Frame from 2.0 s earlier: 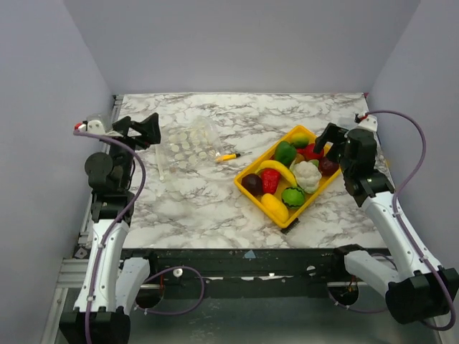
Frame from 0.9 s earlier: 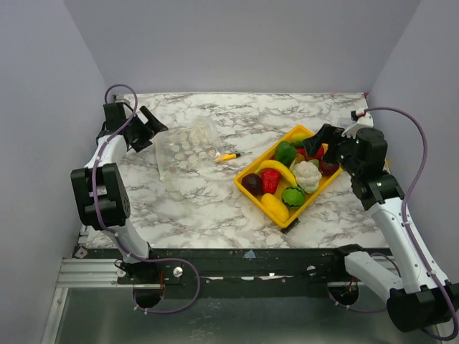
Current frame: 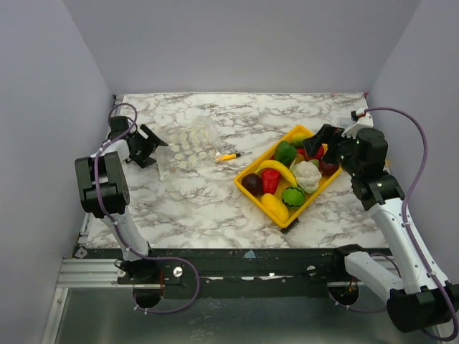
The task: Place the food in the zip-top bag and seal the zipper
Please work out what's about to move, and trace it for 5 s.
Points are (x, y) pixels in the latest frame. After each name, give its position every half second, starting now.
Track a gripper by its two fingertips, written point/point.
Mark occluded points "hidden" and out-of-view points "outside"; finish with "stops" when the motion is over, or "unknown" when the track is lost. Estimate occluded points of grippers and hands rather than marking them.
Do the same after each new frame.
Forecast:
clear zip-top bag: (187, 146) (188, 144) (171, 144) (151, 145) (137, 149) (197, 181) (200, 184) (201, 185) (201, 185) (207, 181) (206, 180)
robot's left gripper: (155, 160)/(166, 144) (160, 151)/(165, 145) (161, 149)/(161, 149) (142, 131)/(142, 131) (160, 158)/(160, 158) (208, 185)/(208, 185) (212, 189)/(212, 189) (214, 188)/(214, 188) (215, 189)/(215, 189) (199, 183)/(219, 188) (195, 173)/(215, 179)
robot's right gripper: (304, 140)/(327, 144) (304, 141)/(326, 145) (304, 141)/(326, 145) (296, 149)/(318, 156) (259, 162)/(281, 166) (248, 167)/(263, 175) (216, 167)/(226, 171) (217, 172)/(222, 173) stops

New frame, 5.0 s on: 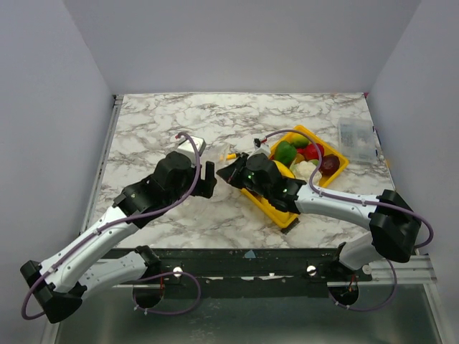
clear zip-top bag: (206, 179) (203, 187) (204, 188) (202, 188) (192, 188) (193, 188) (195, 188) stops
small green watermelon: hidden hidden hidden hidden hidden (293, 197) (293, 197) (293, 197) (293, 197) (292, 194) (259, 179)
robot's left gripper: (195, 173)/(215, 180) (205, 172)/(212, 175) (206, 173)/(206, 173) (189, 172)/(189, 172) (196, 175)/(196, 175) (200, 178)/(201, 178) (202, 179)/(203, 179) (203, 179)/(203, 179) (203, 179)/(204, 179) stops
robot's right gripper: (218, 172)/(218, 172) (218, 173)/(218, 173) (218, 174)/(218, 174) (227, 179)/(227, 179) (227, 175)/(235, 176) (265, 168)/(282, 172) (280, 185)/(307, 188) (282, 191)/(308, 192) (284, 193)/(308, 195) (282, 192)/(303, 194) (254, 176)/(271, 176)

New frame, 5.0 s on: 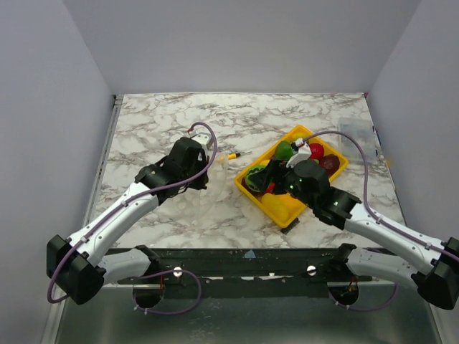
small green watermelon: (256, 178) (222, 180) (218, 186) (213, 188) (211, 193) (201, 195) (189, 195) (189, 191) stops
yellow oblong fruit: (275, 207) (275, 207) (275, 207) hidden hidden hidden hidden hidden (275, 207) (275, 207) (269, 198)
robot's left gripper: (207, 179)/(208, 179) (211, 181)/(211, 181) (208, 180)/(208, 180) (204, 180)/(204, 180) (206, 180)/(206, 180) (205, 181)/(205, 181) (197, 176)/(197, 176) (187, 176)/(188, 176) (188, 173)/(189, 173) (190, 172)/(190, 172) (192, 172)/(192, 172)
robot's right gripper: (252, 175)/(268, 175) (218, 182)/(228, 178) (212, 186)/(226, 184) (208, 192)/(225, 190) (205, 197)/(226, 194) (222, 189)/(240, 188) (211, 189)/(215, 188) (205, 192)/(220, 188) (234, 176)/(259, 174) (273, 186)/(299, 185) (267, 204)/(286, 200)

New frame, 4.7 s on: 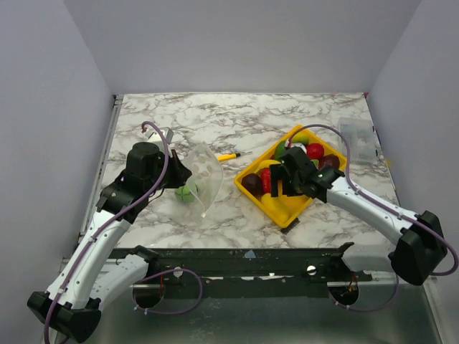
clear zip-top bag: (198, 183) (198, 183) (198, 184) (199, 184) (197, 185) (196, 186) (195, 187) (195, 188) (191, 188) (189, 194) (193, 196)
small green watermelon: (186, 191) (186, 191) (186, 191) (186, 191) (186, 191) (185, 191) (185, 191) (185, 191) (186, 192) (189, 199) (193, 204)
yellow oblong fruit: (275, 207) (266, 194) (257, 181) (249, 168) (233, 177) (217, 187) (201, 197) (191, 205) (191, 206) (192, 215) (199, 219)
red bell pepper: (270, 181) (271, 185) (273, 190) (275, 195) (275, 195) (275, 195) (275, 195) (275, 195) (275, 195) hidden hidden
robot's left gripper: (191, 172)/(191, 172) (193, 172)/(193, 172) (193, 172)/(194, 172) (195, 173)/(195, 173) (194, 174)/(194, 174) (194, 173)/(194, 173) (192, 173)/(193, 173) (192, 173)/(192, 173) (189, 177)/(190, 177) (185, 187)/(185, 187) (177, 176)/(177, 176)
robot's right gripper: (272, 191)/(295, 190) (267, 205)/(284, 201) (268, 187)/(282, 184) (239, 161)/(248, 160) (206, 174)/(216, 170) (201, 176)/(212, 173) (197, 184)/(215, 181) (217, 171)/(237, 170) (198, 180)/(198, 180) (187, 191)/(187, 191) (189, 180)/(189, 180)

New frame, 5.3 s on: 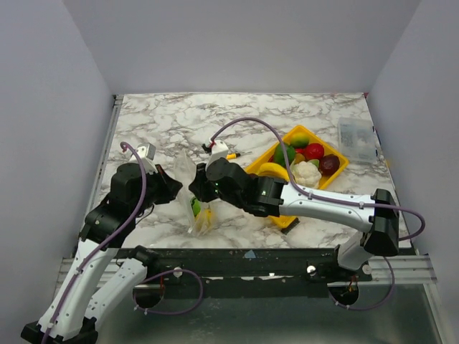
small green watermelon: (195, 206) (193, 201) (192, 197) (191, 195) (191, 195) (191, 195) (191, 195) (191, 195) (191, 195) (185, 198) (183, 200)
yellow oblong fruit: (204, 218) (200, 215) (197, 212) (196, 211) (196, 211) (196, 211) (196, 211) (196, 211) (196, 211) (196, 210) (193, 213)
dark red apple: hidden hidden (252, 184) (252, 184) (252, 184) (251, 180) (249, 170) (215, 174) (201, 169) (199, 166) (200, 188)
robot's left gripper: (181, 183)/(181, 183) (181, 182)/(181, 182) (182, 174)/(182, 174) (191, 179)/(191, 179) (191, 178)/(191, 178) (191, 180)/(191, 180) (191, 180)/(191, 180) (191, 180)/(191, 180) (190, 180)/(191, 180) (190, 177)/(190, 177) (187, 176)/(188, 176)
robot's right gripper: (189, 187)/(193, 186) (213, 169)/(229, 165) (254, 169)/(274, 170) (243, 182)/(265, 180) (242, 180)/(260, 179) (243, 180)/(260, 179) (246, 165)/(263, 164) (213, 169)/(223, 161) (197, 167)/(209, 160) (193, 157)/(209, 154) (201, 163)/(222, 159)

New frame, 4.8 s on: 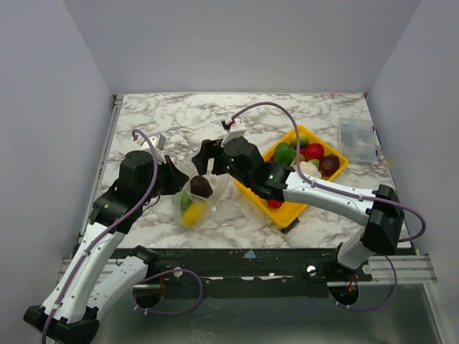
clear zip-top bag: (197, 193) (196, 191) (195, 179) (193, 177) (197, 181) (204, 189) (203, 190) (199, 188) (195, 179) (204, 189) (203, 188)
small green watermelon: (183, 199) (182, 200) (194, 185) (192, 178) (197, 181) (206, 189) (203, 189) (196, 185) (192, 175) (203, 186) (203, 186)
yellow oblong fruit: (194, 213) (191, 214) (203, 203) (201, 199) (208, 199) (220, 203) (216, 207) (210, 210) (200, 197) (221, 209) (221, 209)
dark red apple: (201, 187) (199, 190) (198, 180) (193, 184) (194, 191) (199, 198) (196, 202) (195, 202) (191, 193) (204, 203) (204, 203)
robot's left gripper: (188, 176)/(188, 176) (188, 176)/(188, 176) (183, 172)/(184, 172) (187, 189)/(188, 189) (187, 184)/(188, 184) (182, 172)/(182, 172) (183, 175)/(184, 175) (187, 184)/(188, 184) (187, 174)/(188, 174) (190, 181)/(190, 181) (190, 178)/(190, 178)
robot's right gripper: (193, 159)/(215, 155) (210, 177)/(226, 175) (202, 169)/(202, 169) (203, 182)/(203, 182) (202, 173)/(202, 173) (201, 164)/(201, 164) (196, 172)/(196, 172) (200, 176)/(200, 176) (203, 167)/(203, 167) (200, 174)/(206, 173) (240, 160)/(261, 159)

